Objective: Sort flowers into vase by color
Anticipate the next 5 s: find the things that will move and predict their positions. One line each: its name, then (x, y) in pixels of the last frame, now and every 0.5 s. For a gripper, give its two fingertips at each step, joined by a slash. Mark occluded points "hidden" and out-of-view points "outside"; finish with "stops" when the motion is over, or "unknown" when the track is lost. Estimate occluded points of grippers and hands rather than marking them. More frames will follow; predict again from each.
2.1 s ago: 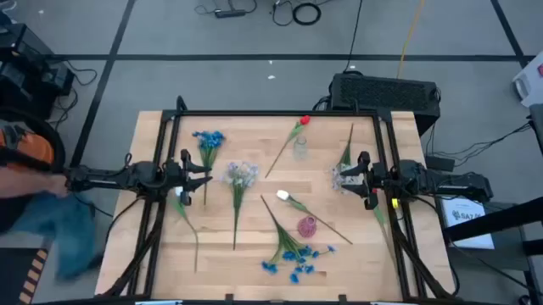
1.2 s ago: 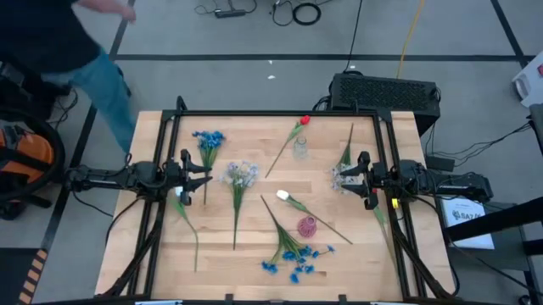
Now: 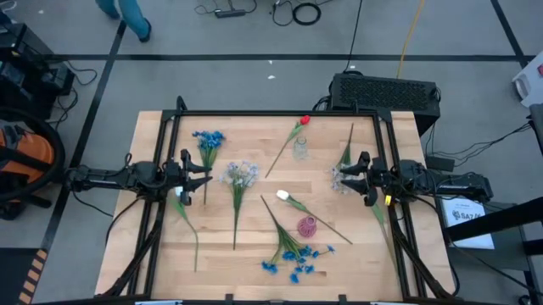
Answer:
white tulip: (304, 209) (304, 209) (304, 209) (304, 209) (304, 209) (304, 209) (304, 210) (302, 208) (297, 189) (318, 167) (333, 173)
robot's right gripper: (340, 181)/(339, 171) (341, 170)/(341, 162) (334, 167)/(337, 159) (316, 164)/(321, 155) (287, 181)/(292, 171) (289, 201)/(293, 191) (291, 204)/(294, 197) (288, 202)/(289, 200) (272, 179)/(272, 178) (312, 153)/(312, 153) (330, 182)/(330, 182)

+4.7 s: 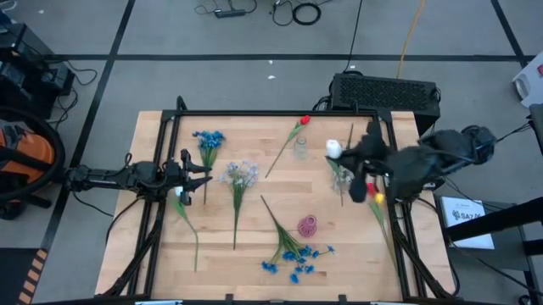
white tulip: (336, 164) (331, 178) (327, 189) (322, 195) (319, 200) (322, 200) (325, 202) (327, 199) stops
robot's right gripper: (331, 158)/(331, 158) (329, 184)/(329, 184) (325, 185)/(325, 185) (317, 194)/(317, 194) (315, 204)/(315, 198) (316, 218)/(317, 201) (324, 214)/(325, 197) (337, 211)/(337, 195) (343, 211)/(346, 196) (346, 227)/(350, 223) (345, 219)/(345, 219)

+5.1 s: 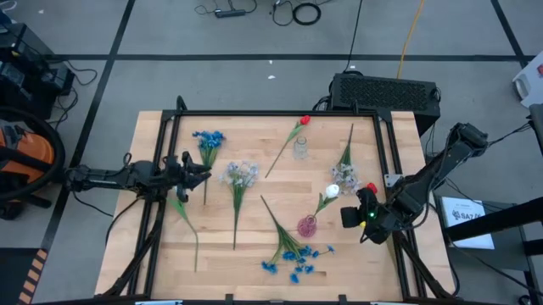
blue flower bunch: (208, 152) (208, 152) (208, 152) (208, 152) (208, 152) (209, 151) (213, 148) (224, 135) (249, 100) (271, 97) (288, 100)
robot's left gripper: (212, 168)/(211, 174) (205, 153)/(207, 157) (218, 147)/(224, 149) (204, 154)/(211, 155) (201, 151)/(210, 154) (200, 155)/(212, 158) (207, 156)/(217, 159) (218, 151)/(219, 152) (258, 99)/(259, 100) (287, 99)/(287, 100) (296, 110)/(296, 111)
robot's right gripper: (344, 217)/(344, 217) (345, 205)/(345, 205) (354, 171)/(354, 171) (351, 170)/(351, 170) (352, 169)/(352, 169) (352, 167)/(352, 167) (352, 165)/(352, 165) stops

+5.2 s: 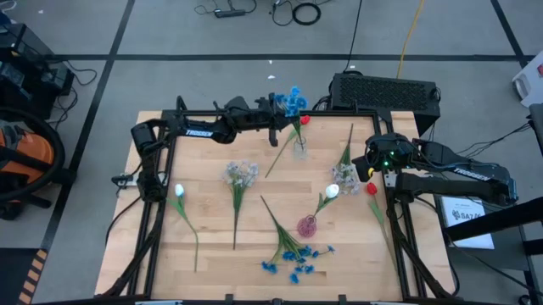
blue flower bunch: (292, 106) (290, 103) (288, 98) (292, 105) (297, 113) (294, 111) (289, 113) stops
robot's left gripper: (299, 115)/(299, 116) (298, 111)/(298, 112) (295, 106)/(295, 107) (297, 113)/(297, 114) (300, 120)/(300, 122) (298, 117)/(299, 121) (295, 117)/(297, 122) (288, 124)/(290, 130) (279, 122)/(281, 129) (252, 140)/(254, 146) (243, 156)/(244, 160)
robot's right gripper: (352, 162)/(352, 162) (352, 161)/(352, 161) (352, 160)/(352, 160) (352, 160)/(352, 160) (352, 160)/(352, 160) (352, 160)/(352, 160) (352, 160)/(352, 160) (352, 160)/(352, 160) (353, 158)/(353, 158) (337, 150)/(337, 150) (349, 138)/(349, 138)

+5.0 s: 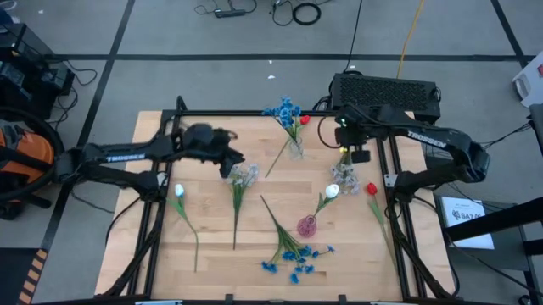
pale lilac flower bunch: (345, 170) (345, 170) (346, 169) (347, 164) (331, 126) (374, 100) (351, 136) (332, 169) (330, 188) (329, 201) (334, 194)
robot's left gripper: (243, 156)/(244, 160) (239, 169)/(242, 173) (244, 168)/(246, 171) (244, 168)/(246, 171) (245, 170)/(247, 174) (245, 175)/(247, 180) (244, 177)/(246, 181) stops
robot's right gripper: (349, 138)/(349, 138) (358, 153)/(354, 149) (354, 165)/(345, 160) (348, 168)/(347, 167) (328, 137)/(328, 137) (354, 115)/(354, 115) (314, 130)/(314, 130) (314, 180)/(314, 180) (310, 207)/(310, 207) (316, 204)/(316, 204) (322, 196)/(322, 196)

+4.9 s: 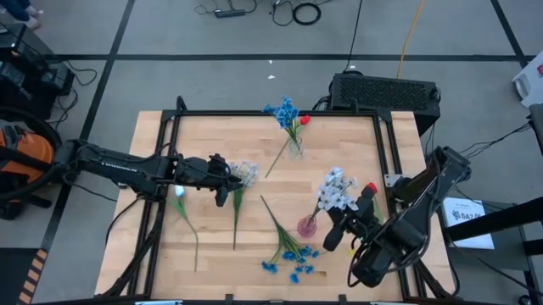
pale lilac flower bunch: (335, 193) (331, 198) (322, 207) (317, 210) (317, 217) stops
robot's left gripper: (242, 180)/(243, 184) (242, 180)/(243, 184) (242, 180)/(243, 184) (242, 180)/(243, 184) (242, 180)/(243, 184) (242, 181)/(243, 185) (241, 179)/(243, 183) (241, 175)/(243, 179) (240, 164)/(243, 167) (248, 153)/(251, 157) (268, 156)/(272, 160)
robot's right gripper: (322, 196)/(322, 196) (320, 199)/(320, 199) (312, 212)/(313, 212) (310, 218)/(313, 214) (317, 235)/(321, 224) (353, 235)/(356, 227) (362, 211)/(362, 210) (348, 199)/(348, 199) (334, 166)/(334, 166) (334, 159)/(334, 159) (333, 158)/(333, 158)

